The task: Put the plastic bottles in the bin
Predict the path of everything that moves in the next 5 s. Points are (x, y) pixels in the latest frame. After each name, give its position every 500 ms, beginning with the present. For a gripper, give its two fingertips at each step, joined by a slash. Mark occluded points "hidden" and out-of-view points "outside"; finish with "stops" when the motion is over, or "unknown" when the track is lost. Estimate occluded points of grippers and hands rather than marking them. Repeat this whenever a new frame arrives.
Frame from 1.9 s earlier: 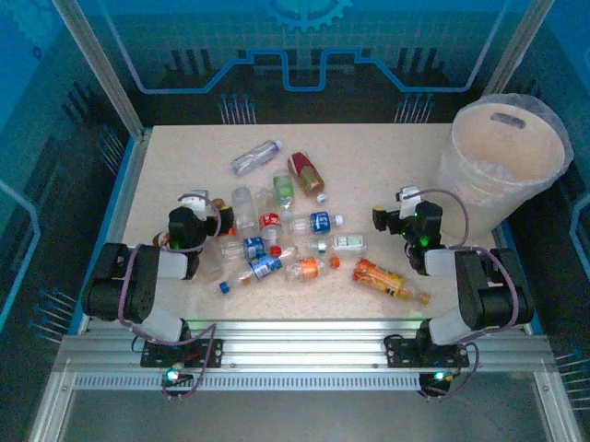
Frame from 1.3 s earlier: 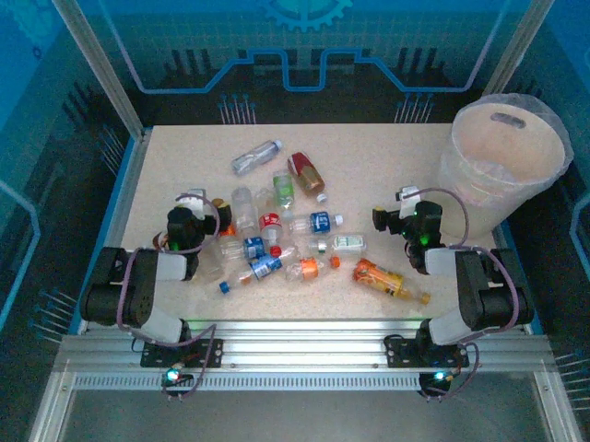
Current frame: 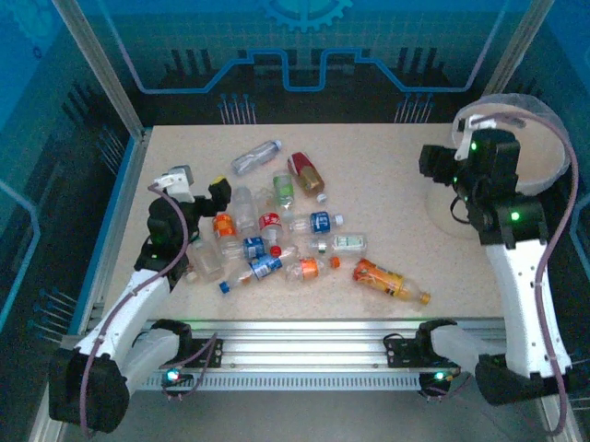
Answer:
white bin with plastic liner: (499, 163) (499, 163) (499, 163) (500, 171) (488, 168) (455, 162) (418, 158) (399, 154) (393, 157) stops
robot's left gripper: (189, 180)/(221, 177) (196, 180)/(226, 176) (199, 182)/(229, 179) stops
robot's right gripper: (431, 151)/(463, 155) (436, 136)/(468, 132) (442, 146)/(464, 143) (448, 151)/(456, 150) (435, 146)/(436, 146) (407, 148)/(407, 148) (364, 149)/(365, 149) (350, 147)/(351, 147) (343, 152)/(344, 152) (332, 155)/(354, 148) (346, 162)/(383, 147)

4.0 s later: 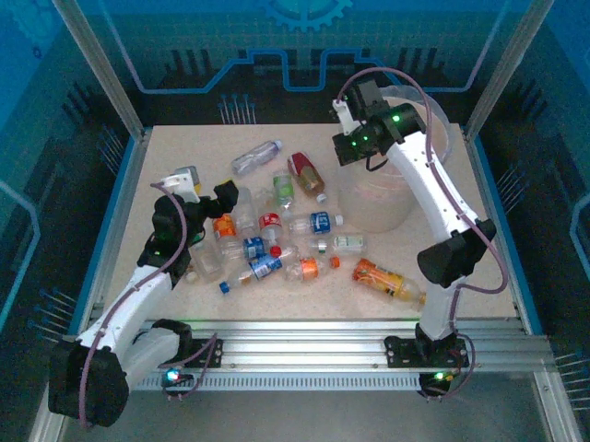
orange juice bottle with yellow cap: (388, 281) (388, 281) (388, 281) (388, 281) (388, 281) (388, 281) (388, 281) (387, 281) (387, 276) (386, 264) (385, 253)
robot's left gripper: (200, 183)/(230, 180) (200, 183)/(230, 180) (196, 185)/(226, 180) (192, 185)/(221, 180) (191, 187)/(220, 182) (188, 190)/(218, 183) (185, 190)/(215, 183) stops
robot's right gripper: (343, 152)/(344, 152) (332, 155)/(354, 147) (347, 163)/(384, 148) (370, 255)/(406, 243) (361, 278)/(394, 264) (359, 286)/(389, 269) (354, 286)/(381, 265) (355, 286)/(377, 267) (360, 277)/(375, 263) (356, 266)/(372, 253) (342, 246)/(360, 233)

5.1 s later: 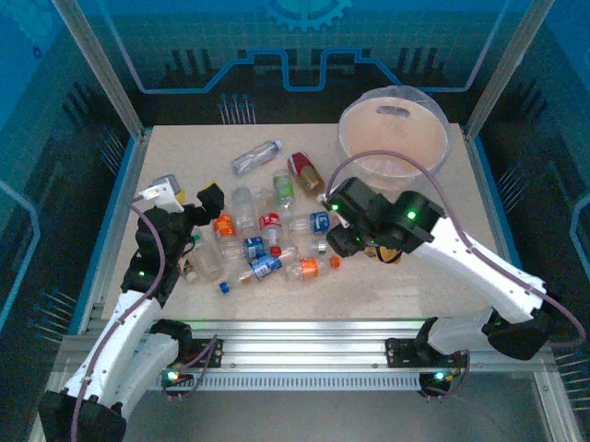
orange juice bottle with yellow cap: (385, 250) (387, 200) (388, 149) (387, 139) (384, 157) (378, 163) stops
brown coffee bottle: (175, 256) (175, 256) (175, 256) (175, 256) (175, 256) (175, 256) (175, 256) (175, 256) (175, 255) (175, 253) (171, 245)
robot's left gripper: (183, 190)/(213, 183) (182, 189)/(213, 182) (183, 191)/(214, 184) (187, 191)/(218, 184) (188, 194)/(219, 187) (183, 195)/(215, 187) (171, 205)/(204, 193) (148, 234)/(176, 213) (152, 251)/(176, 228) (158, 251)/(169, 236) (154, 240)/(162, 230)
robot's right gripper: (338, 239)/(356, 225) (317, 174)/(335, 155) (360, 89)/(383, 83) (361, 117)/(380, 117) (362, 144)/(382, 144) (357, 132)/(391, 131) (361, 122)/(401, 118) (364, 157)/(404, 152) (364, 159)/(404, 155) (362, 159)/(402, 155) (355, 164)/(393, 159)

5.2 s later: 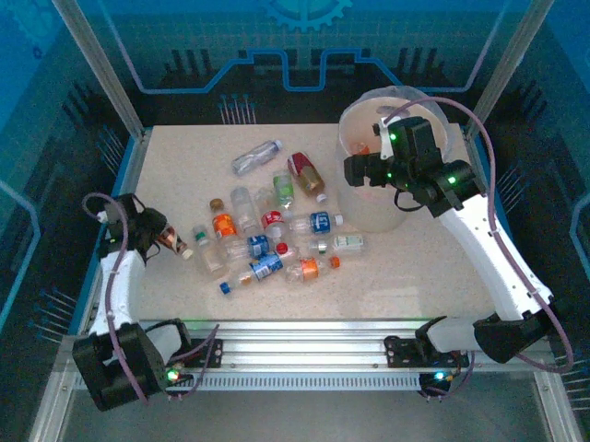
brown coffee bottle: (167, 236) (200, 200) (252, 171) (268, 157) (275, 147) (320, 116) (369, 102) (386, 127) (380, 140) hidden hidden
robot's left gripper: (148, 229)/(156, 219) (185, 190)/(193, 181) (239, 158)/(246, 152) (259, 145)/(264, 139) (254, 147)/(266, 132) (212, 147)/(231, 135) (195, 165)/(219, 151) (192, 170)/(218, 155) (187, 173)/(213, 157) (184, 178)/(209, 161) (182, 181)/(208, 164)
robot's right gripper: (352, 166)/(390, 160) (334, 178)/(367, 168) (278, 198)/(303, 182) (261, 197)/(278, 186) (271, 186)/(276, 183) (325, 145)/(333, 142) (365, 139)/(374, 137) (387, 161)/(395, 159) (382, 175)/(390, 173) (378, 185)/(389, 182) (371, 197)/(386, 192)

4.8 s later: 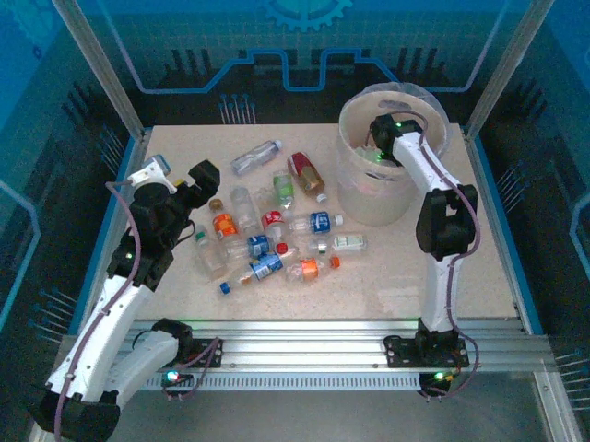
clear square bottle with green neck band: (210, 253) (210, 253) (210, 253) (210, 253) (210, 253) (210, 253) (207, 254) (202, 253) (190, 239) (229, 205) (276, 176)
robot's left gripper: (183, 181)/(208, 163) (182, 182)/(207, 165) (180, 184)/(206, 166) (178, 201)/(206, 182) (186, 248)/(214, 232) (186, 261)/(214, 243) (190, 264)/(216, 247) (192, 264)/(209, 250) (190, 254)/(203, 242) (209, 210)/(223, 203) (275, 180)/(288, 184)
robot's right gripper: (374, 196)/(387, 191) (366, 203)/(382, 198) (363, 185)/(391, 176) (370, 156)/(404, 146) (383, 149)/(422, 145) (384, 160)/(424, 159) (380, 163)/(418, 162) (375, 163)/(414, 161) (368, 163)/(405, 161) (346, 164)/(381, 157) (308, 160)/(333, 154)

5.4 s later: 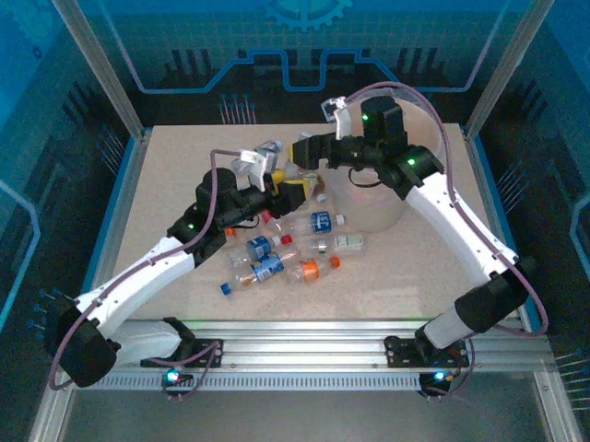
clear square bottle with green neck band: (298, 170) (301, 168) (338, 131) (374, 119) (381, 143) (377, 156) hidden hidden hidden hidden hidden
robot's left gripper: (296, 175)/(308, 183) (294, 170)/(316, 184) (272, 170)/(298, 183) (249, 177)/(280, 187) (246, 180)/(277, 189) (245, 181)/(277, 189) (244, 183)/(276, 190) (242, 185)/(274, 192) (240, 188)/(273, 194) (226, 199)/(260, 200) (198, 218)/(230, 208)
robot's right gripper: (290, 151)/(309, 146) (294, 146)/(302, 144) (332, 93)/(346, 90) (365, 99)/(380, 96) (369, 133)/(382, 129) (368, 154)/(380, 150) (365, 164)/(384, 158) (361, 161)/(392, 153) (366, 132)/(403, 126) (372, 131)/(413, 127) (382, 156)/(422, 150)

